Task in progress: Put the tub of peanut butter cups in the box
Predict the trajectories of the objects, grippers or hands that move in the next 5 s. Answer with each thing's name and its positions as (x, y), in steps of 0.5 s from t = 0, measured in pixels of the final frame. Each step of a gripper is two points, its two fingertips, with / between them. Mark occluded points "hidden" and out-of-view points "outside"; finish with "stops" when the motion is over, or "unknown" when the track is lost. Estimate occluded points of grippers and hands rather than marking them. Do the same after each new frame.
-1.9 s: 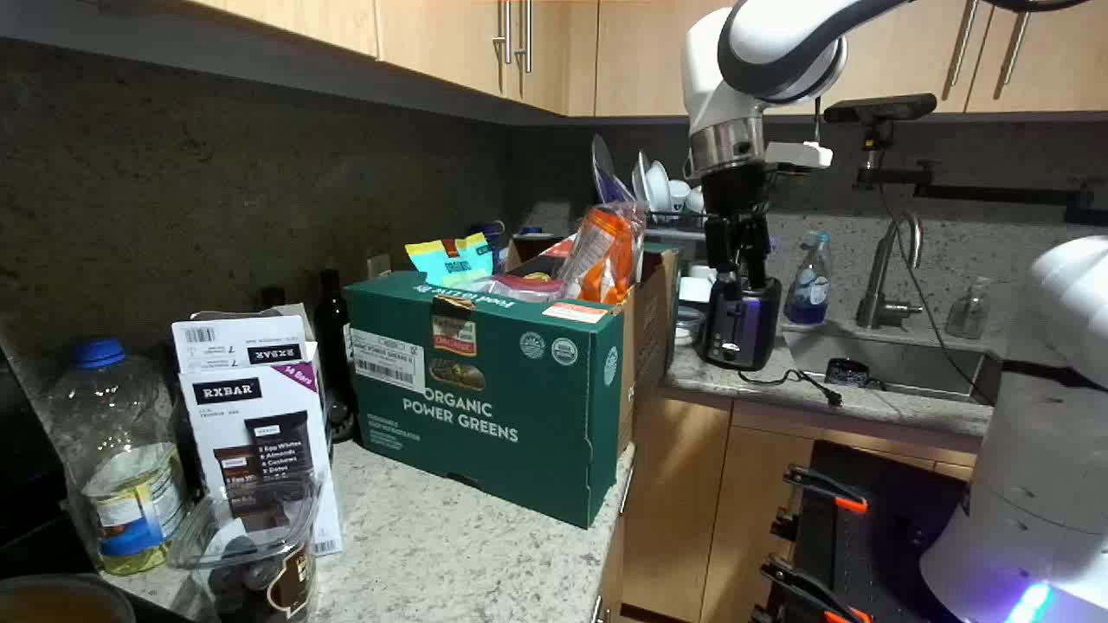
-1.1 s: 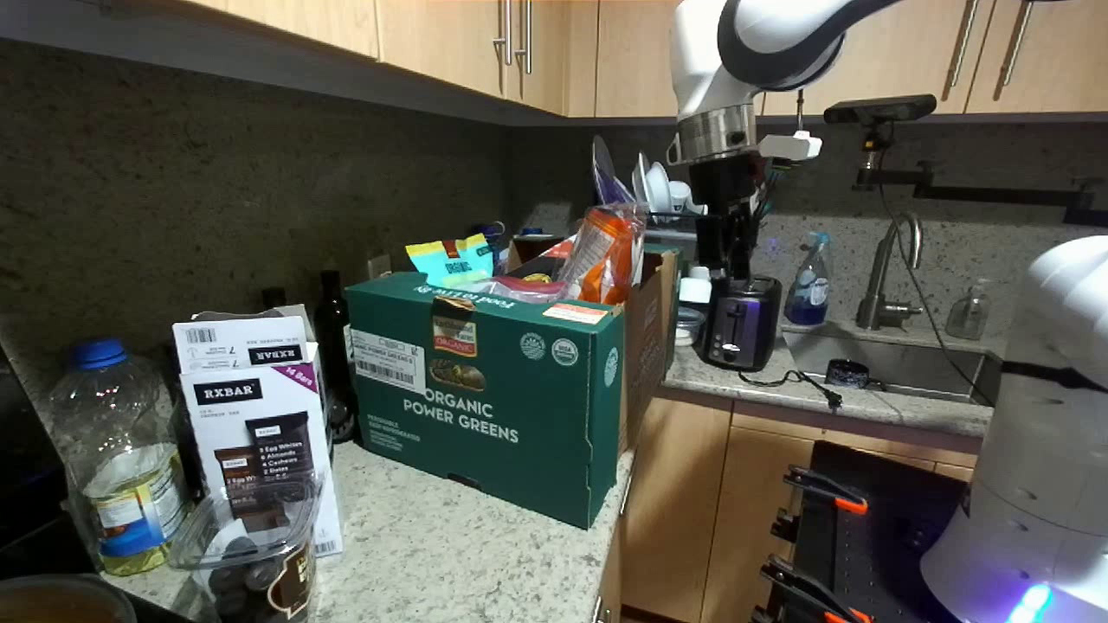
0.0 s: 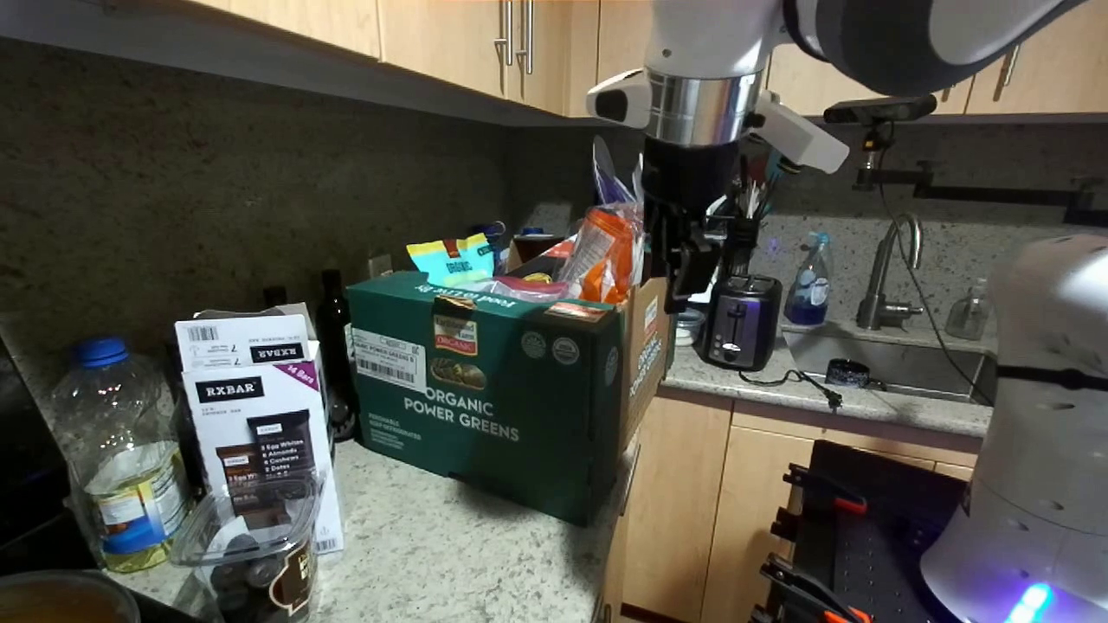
gripper: (655, 277)/(671, 309) (629, 269)/(658, 317) (620, 274)/(656, 327) (553, 310)/(612, 370) (492, 335)/(566, 397) (490, 341)/(565, 402) (439, 403)/(516, 455) (350, 455)/(431, 503) (272, 499)/(363, 538) (274, 537)/(343, 563) (272, 521)/(340, 548)

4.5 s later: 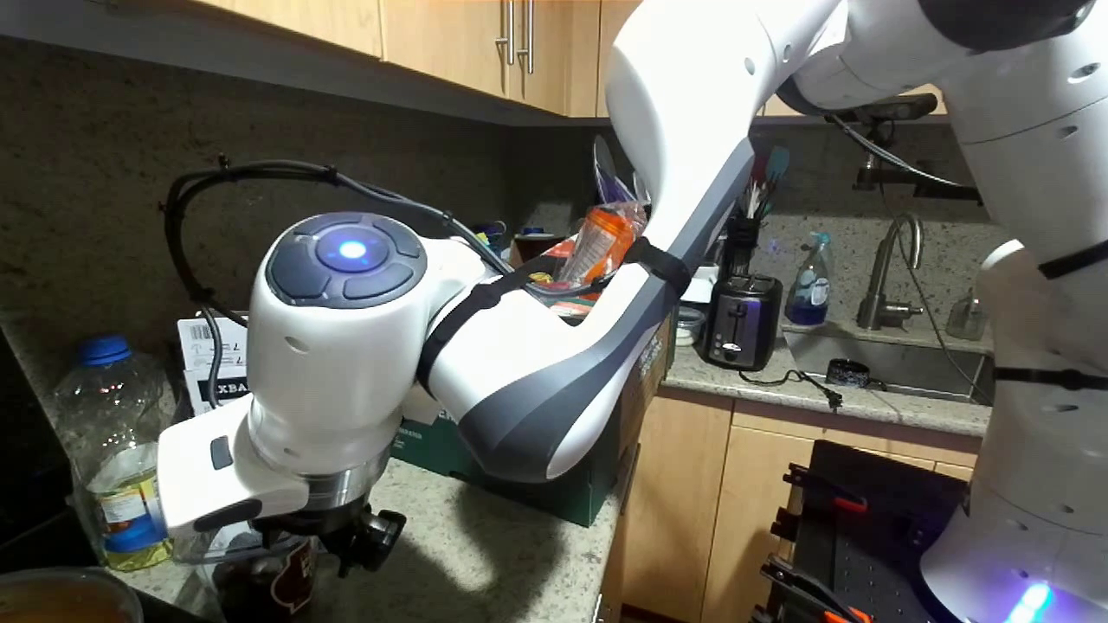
clear tub of peanut butter cups: (253, 550) (250, 550) (248, 550) (247, 551) (258, 555) (271, 564) (317, 578) (344, 562) (379, 539) (401, 553) (391, 547)
gripper: (274, 539)/(343, 564) (273, 519)/(340, 546) (295, 517)/(315, 526) (286, 519)/(297, 525) (283, 500)/(294, 506) (289, 510)/(300, 515) (313, 521)/(325, 527) (347, 497)/(359, 503) (380, 431)/(391, 438) (400, 334)/(411, 342) (418, 292)/(429, 300)

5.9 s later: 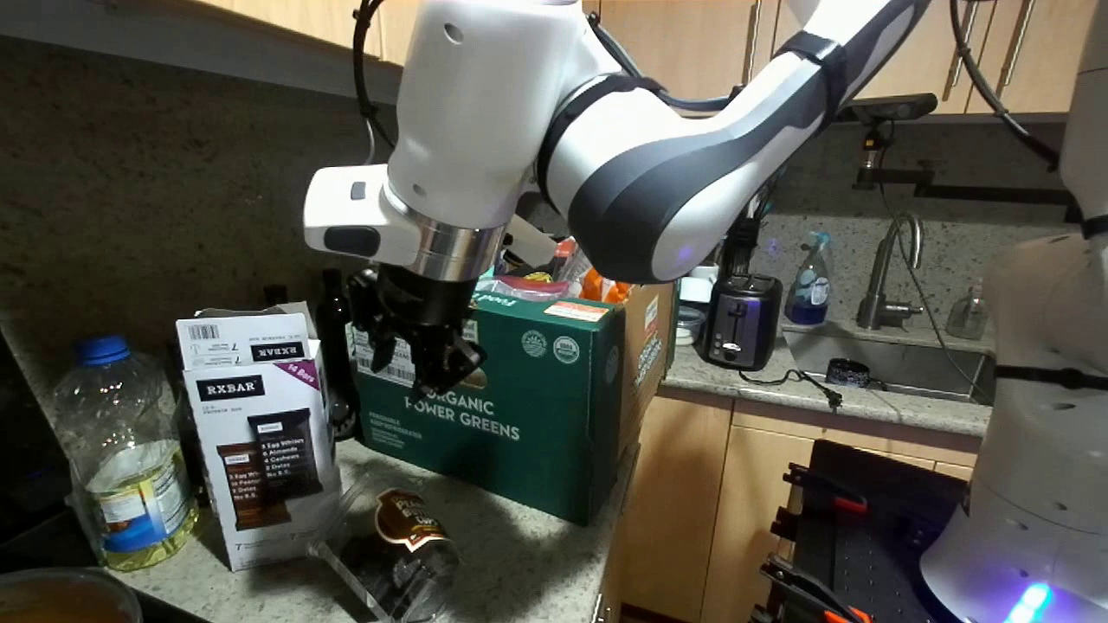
clear tub of peanut butter cups: (386, 547) (386, 547) (386, 547) (387, 547) (390, 549) (389, 550) (388, 550) (387, 551) (386, 552) (376, 547) (369, 520)
gripper: (380, 368)/(414, 395) (371, 420)/(402, 445) (370, 437)/(412, 469) (372, 445)/(412, 477) (361, 452)/(403, 486) (359, 461)/(401, 495) (371, 472)/(393, 488) (380, 474)/(387, 478) (378, 475)/(384, 480) (376, 468)/(382, 473) (368, 441)/(375, 445)

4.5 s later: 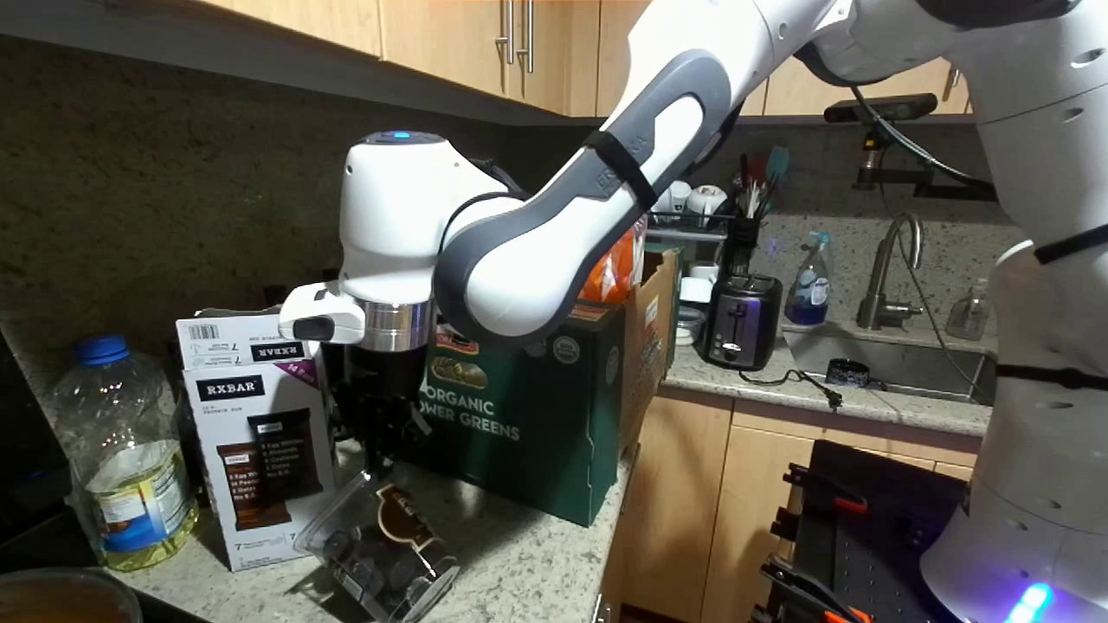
clear tub of peanut butter cups: (376, 547) (368, 518) (379, 473) (394, 414) (416, 358) (441, 306) (466, 254) (503, 207) (534, 186) (543, 183) (544, 183)
gripper: (375, 467)/(382, 472) (367, 438)/(374, 443) (371, 397)/(379, 402) (386, 339)/(394, 344) (399, 277)/(407, 283) (434, 230)/(441, 236) (465, 181)/(472, 188) (508, 135)/(513, 142) (549, 119)/(553, 126) stops

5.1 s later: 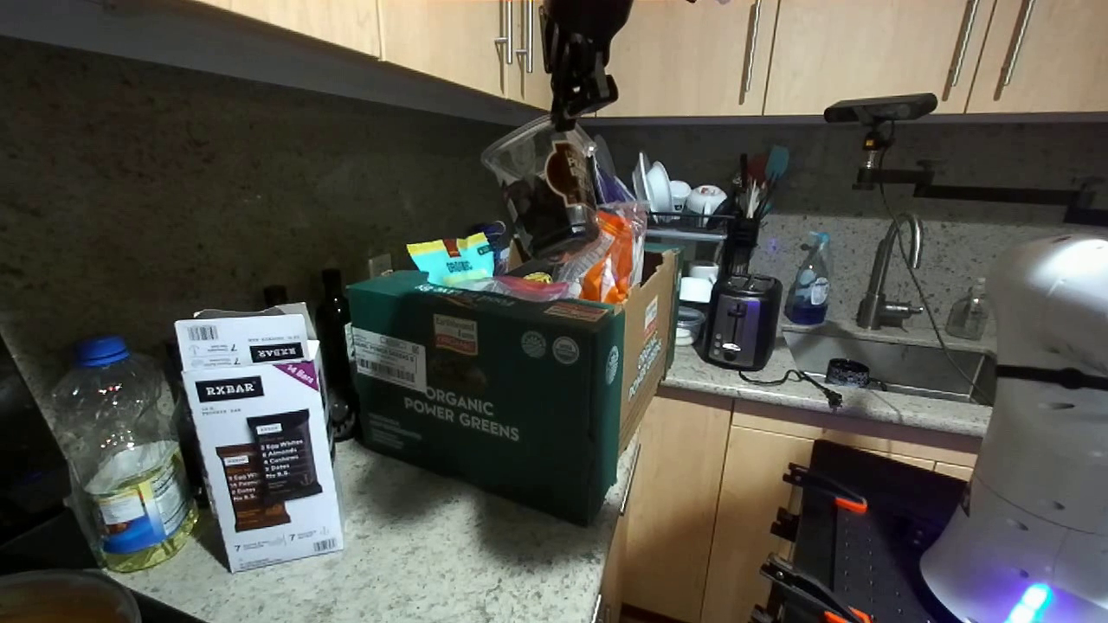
clear tub of peanut butter cups: (544, 183) (545, 184) (547, 190) (542, 206) (548, 224) (557, 242) (560, 256) (558, 263) (556, 271) (547, 279) (540, 282)
gripper: (557, 121)/(560, 127) (560, 121)/(563, 127) (555, 134)/(557, 141) (545, 154)/(545, 160) (550, 180)/(550, 186) (565, 199)/(564, 204) (573, 218)/(572, 224) (566, 233)/(566, 238) (562, 239)/(562, 245) (555, 253)/(555, 258) (558, 255)/(556, 279)

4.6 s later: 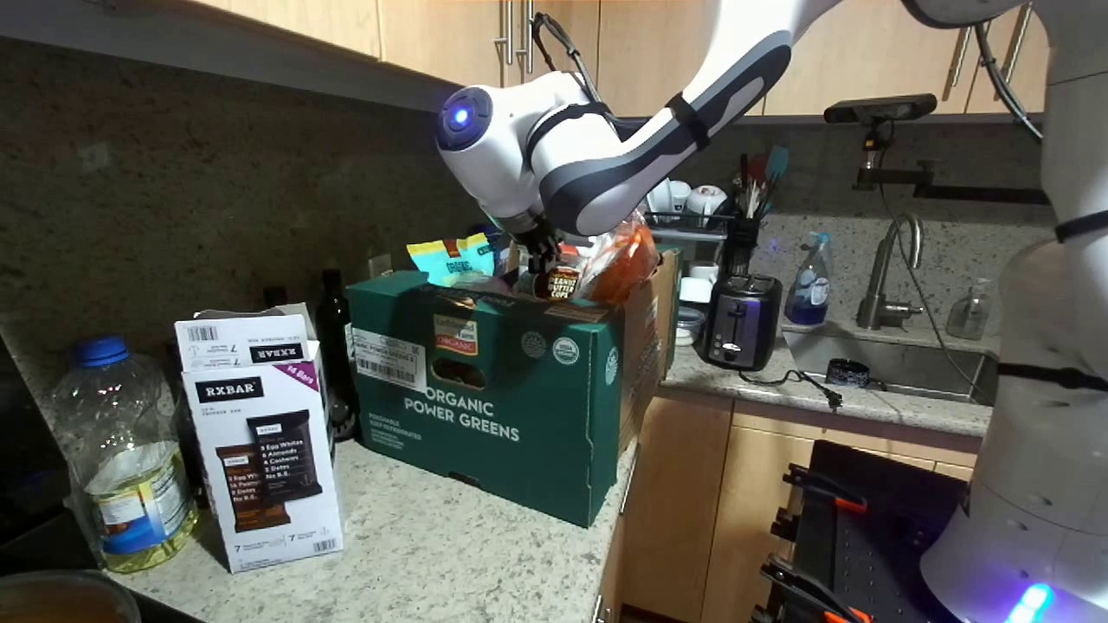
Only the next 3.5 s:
gripper: (555, 255)/(555, 259) (558, 255)/(556, 282) (551, 248)/(548, 277) (538, 211)/(533, 251) (520, 180)/(515, 237) (516, 178)/(517, 238) (547, 198)/(548, 253) (608, 197)/(605, 254)

